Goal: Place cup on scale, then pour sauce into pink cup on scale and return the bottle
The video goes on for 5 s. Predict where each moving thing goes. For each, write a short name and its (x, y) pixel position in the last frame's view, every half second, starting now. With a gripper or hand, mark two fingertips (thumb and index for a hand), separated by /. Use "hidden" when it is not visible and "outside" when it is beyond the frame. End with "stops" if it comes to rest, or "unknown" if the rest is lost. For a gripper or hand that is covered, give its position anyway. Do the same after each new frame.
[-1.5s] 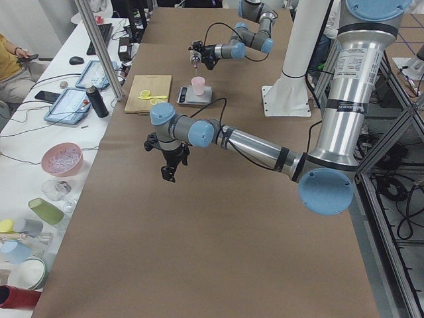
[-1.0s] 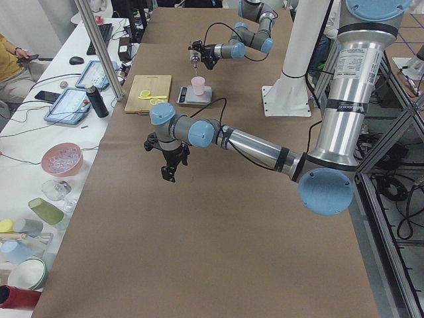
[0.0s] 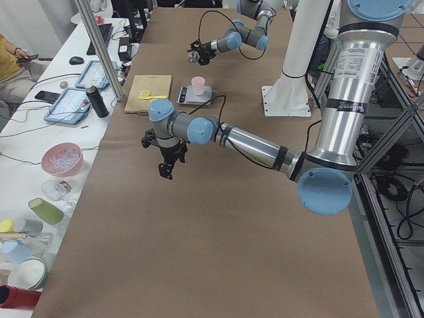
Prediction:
clear glass sauce bottle: (193, 56) (196, 52) (198, 48) (201, 45) (204, 42) (206, 42) (206, 43) (207, 43) (206, 44) (206, 45) (206, 47)
seated person's hand: (28, 54)/(30, 56) (29, 54)/(31, 57) (30, 55)/(32, 57) (30, 54)/(33, 57) (29, 52)/(32, 56) (27, 52)/(29, 55) (23, 51)/(25, 54) (19, 51)/(21, 54) (12, 53)/(14, 55) outside outside
robot's left gripper: (171, 179)/(183, 163) (169, 178)/(181, 162) (167, 174)/(178, 157) (162, 168)/(174, 152) stops
robot's right gripper: (191, 58)/(186, 48) (194, 59)/(188, 49) (197, 54)/(192, 45) (200, 52)/(196, 43) (202, 49)/(198, 41) (204, 46)/(200, 39) (205, 48)/(201, 42) (204, 48)/(201, 42) (204, 48)/(200, 43) (203, 50)/(200, 45) (203, 52)/(200, 47)

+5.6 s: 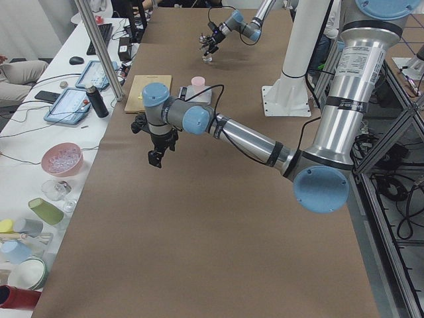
robot's right gripper: (203, 53)/(199, 48) (203, 54)/(199, 48) (203, 54)/(200, 49) (203, 54)/(199, 49) (203, 53)/(200, 48) (204, 53)/(201, 47) (205, 52)/(201, 46) (206, 52)/(201, 45) (206, 52)/(202, 45) (209, 51)/(205, 45) (211, 52)/(207, 46)

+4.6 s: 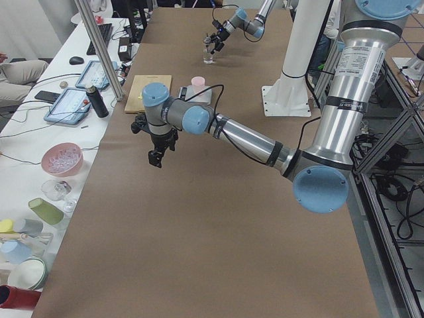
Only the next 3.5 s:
robot's left gripper: (160, 167)/(172, 151) (160, 167)/(172, 151) (160, 167)/(172, 152) (160, 168)/(172, 152) (160, 168)/(173, 153) (158, 171)/(172, 156) (149, 200)/(163, 181) (150, 236)/(162, 212)
robot's right gripper: (209, 52)/(205, 45) (212, 52)/(208, 45) (217, 46)/(213, 40) (220, 42)/(216, 36) (212, 30)/(210, 24) (203, 20)/(202, 14) (200, 12)/(199, 5) (200, 5)/outside

